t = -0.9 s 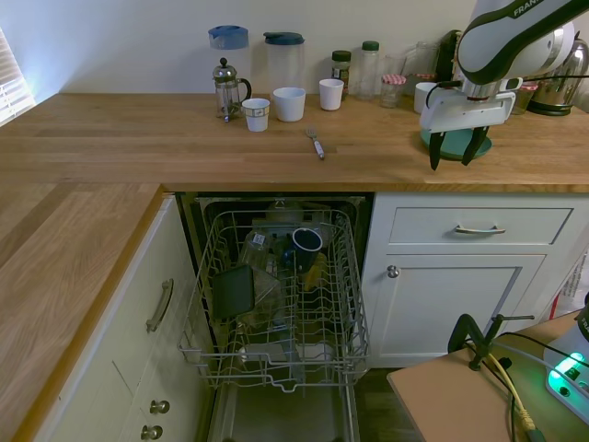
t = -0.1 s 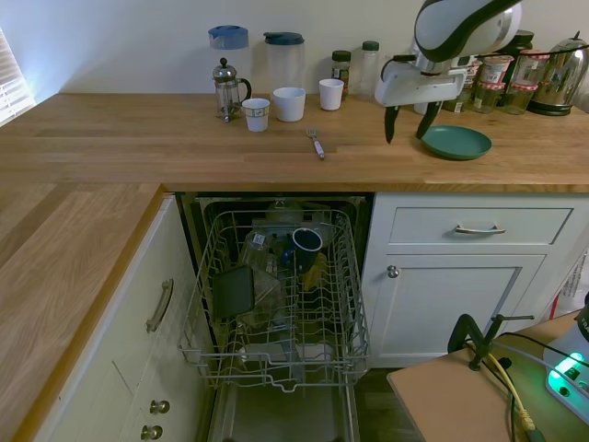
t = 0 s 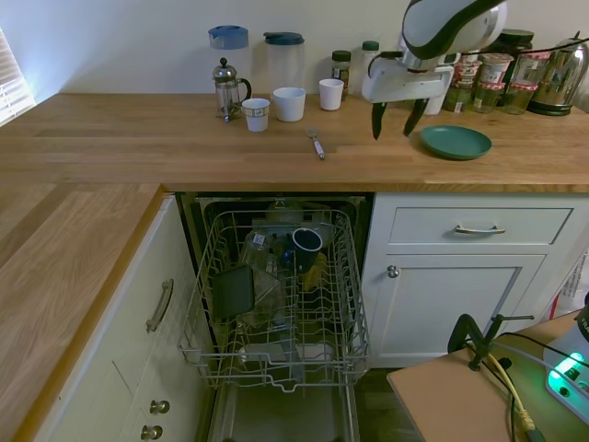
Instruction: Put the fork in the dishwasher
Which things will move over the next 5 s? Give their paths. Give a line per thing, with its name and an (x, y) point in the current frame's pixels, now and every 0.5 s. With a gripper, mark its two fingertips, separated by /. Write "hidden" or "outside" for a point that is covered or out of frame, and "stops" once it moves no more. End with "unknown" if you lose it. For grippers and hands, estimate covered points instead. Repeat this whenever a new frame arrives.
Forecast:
fork with white handle: (316, 144) (316, 144) (316, 144) (316, 144) (316, 144) (316, 144) (317, 143) (322, 140) (329, 137) (335, 135) (327, 161)
robot gripper: (375, 140)/(406, 135) (323, 136)/(353, 133) (304, 145)/(335, 144) (303, 146)/(332, 145) (305, 147)/(329, 147) (308, 147)/(324, 147) (313, 146)/(322, 146) (319, 143)/(325, 143) (326, 138)/(332, 138) (331, 137)/(338, 137) (323, 163)/(331, 163)

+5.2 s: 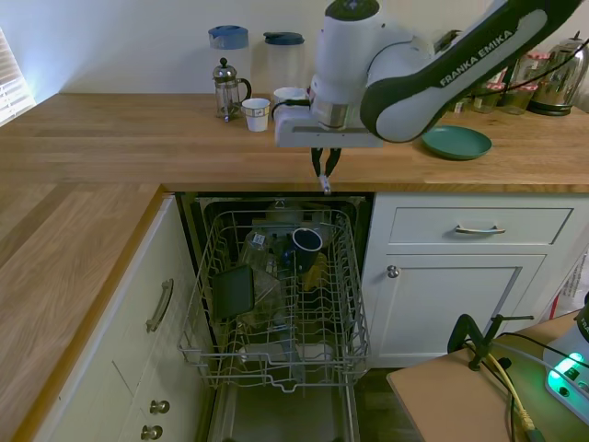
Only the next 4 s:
fork with white handle: (322, 175) (312, 218) (313, 248) (320, 257) (312, 271) (311, 285) (313, 294) (314, 300) (314, 304)
robot gripper: (318, 177)/(327, 177) (307, 221)/(317, 221) (308, 251)/(318, 251) (315, 260)/(324, 260) (308, 273)/(317, 273) (306, 287)/(316, 287) (308, 295)/(318, 295) (309, 301)/(318, 302) (309, 305)/(318, 306)

